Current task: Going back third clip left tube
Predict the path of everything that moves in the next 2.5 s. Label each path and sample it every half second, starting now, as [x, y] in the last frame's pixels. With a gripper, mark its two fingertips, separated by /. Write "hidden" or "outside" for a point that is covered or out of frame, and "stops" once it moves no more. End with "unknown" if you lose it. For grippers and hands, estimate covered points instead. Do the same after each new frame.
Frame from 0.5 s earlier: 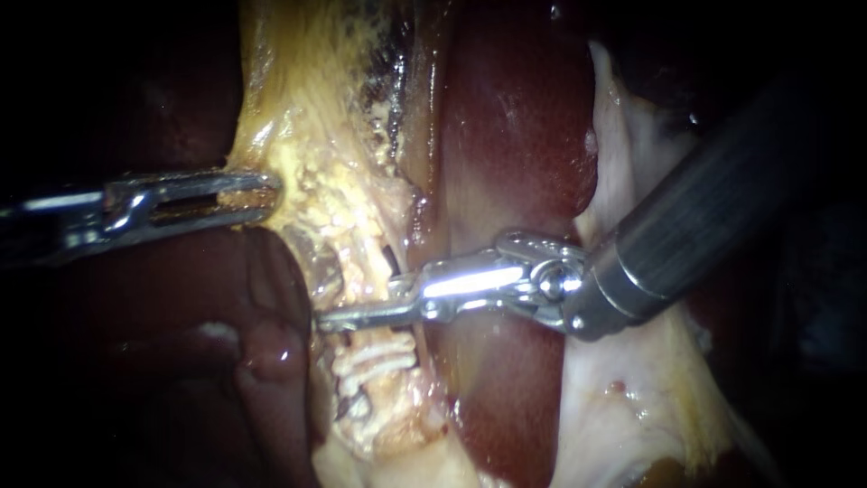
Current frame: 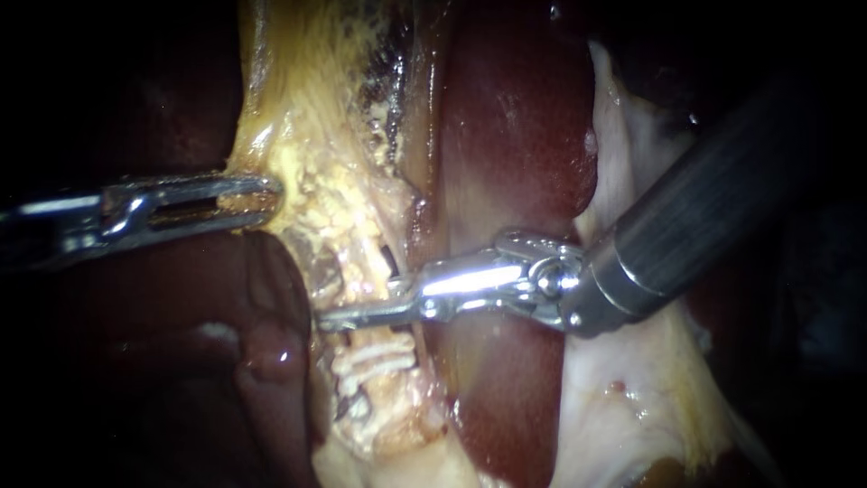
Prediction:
white surgical clip: [360, 314] [360, 308] [362, 304] [365, 302] [380, 302] [393, 301]
yellow gallbladder with duct: [331, 175] [331, 175] [329, 175] [333, 175] [354, 175] [378, 174]
left gripper: [278, 186]/[274, 217] [279, 186]/[274, 217] [278, 186]/[274, 217] [285, 187]/[281, 217] [326, 191]/[321, 218] [371, 191]/[366, 217]
right gripper: [320, 316]/[320, 325] [337, 314]/[360, 351] [405, 286]/[433, 361] [478, 231]/[496, 320] [501, 222]/[518, 314] [501, 224]/[518, 316]

